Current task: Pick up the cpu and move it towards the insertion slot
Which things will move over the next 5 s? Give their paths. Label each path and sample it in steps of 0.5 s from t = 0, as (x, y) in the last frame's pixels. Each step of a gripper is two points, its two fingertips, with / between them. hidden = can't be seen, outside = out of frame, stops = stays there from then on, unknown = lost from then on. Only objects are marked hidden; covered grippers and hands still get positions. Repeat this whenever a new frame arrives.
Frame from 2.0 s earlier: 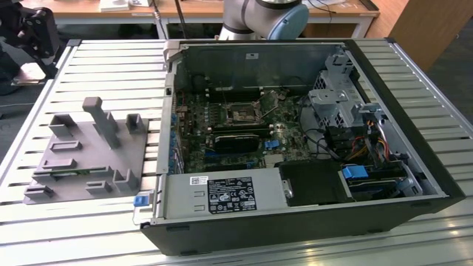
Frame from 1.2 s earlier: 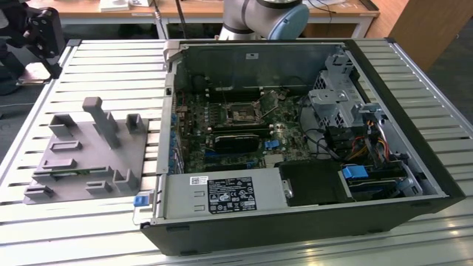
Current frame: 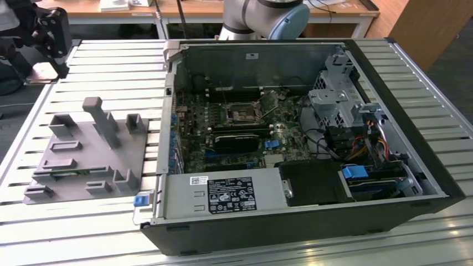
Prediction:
square silver CPU: (42, 73) (45, 73) (49, 73) (52, 72) (56, 72) (59, 72) (63, 72) (66, 72) (69, 72) (73, 72) (76, 72)
gripper: (61, 73)/(30, 74) (64, 73)/(33, 74) (67, 73)/(36, 74) (71, 73)/(40, 74) (74, 73)/(43, 74) (77, 73)/(46, 74) (80, 73)/(50, 73) (84, 73)/(53, 73) (88, 73)/(57, 73) (91, 72)/(61, 73) (94, 72)/(64, 73)

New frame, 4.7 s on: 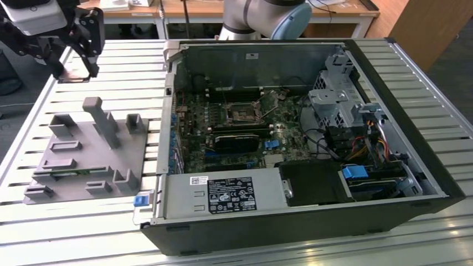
square silver CPU: (74, 72) (77, 72) (79, 72) (82, 72) (85, 71) (87, 71) (90, 71) (93, 71) (95, 70) (98, 70) (101, 70)
gripper: (92, 72)/(62, 73) (95, 72)/(65, 73) (98, 72)/(68, 73) (100, 72)/(70, 73) (103, 72)/(73, 73) (105, 72)/(75, 72) (108, 72)/(78, 72) (111, 71)/(81, 72) (113, 71)/(83, 72) (116, 71)/(86, 72) (118, 71)/(88, 71)

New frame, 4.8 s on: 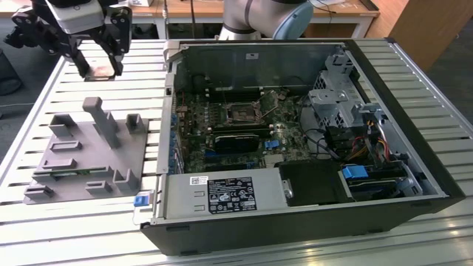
square silver CPU: (100, 70) (103, 70) (106, 69) (110, 69) (115, 69) (118, 68) (122, 68) (126, 68) (129, 67) (133, 67) (136, 67)
gripper: (117, 71)/(88, 71) (120, 70)/(90, 71) (124, 69)/(94, 70) (128, 69)/(99, 69) (131, 69)/(102, 69) (135, 68)/(106, 69) (138, 68)/(109, 69) (142, 68)/(113, 69) (146, 68)/(117, 69) (149, 68)/(121, 68) (153, 68)/(124, 68)

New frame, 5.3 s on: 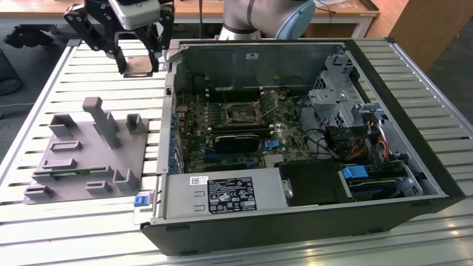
square silver CPU: (138, 66) (142, 66) (147, 66) (151, 66) (155, 65) (159, 64) (163, 63) (168, 62) (172, 62) (175, 61) (179, 60)
gripper: (154, 68)/(126, 68) (158, 67)/(130, 68) (163, 67)/(135, 67) (166, 66)/(138, 67) (171, 66)/(143, 66) (174, 65)/(146, 66) (178, 64)/(150, 65) (182, 63)/(155, 64) (186, 62)/(159, 63) (190, 62)/(163, 62) (193, 61)/(166, 61)

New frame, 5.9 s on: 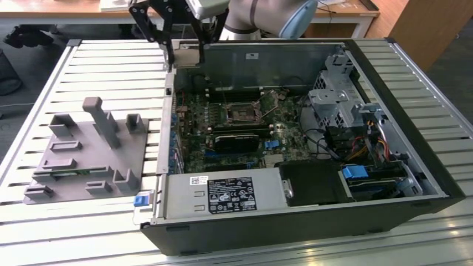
square silver CPU: (186, 58) (191, 57) (195, 55) (199, 53) (204, 51) (208, 49) (213, 46) (219, 45) (226, 44) (233, 43) (240, 42)
gripper: (200, 59)/(174, 59) (204, 58)/(178, 58) (208, 56)/(182, 56) (212, 54)/(187, 55) (217, 53)/(192, 53) (222, 50)/(197, 50) (225, 47)/(201, 48) (230, 45)/(207, 45) (236, 44)/(213, 44) (243, 44)/(220, 44) (251, 44)/(229, 44)

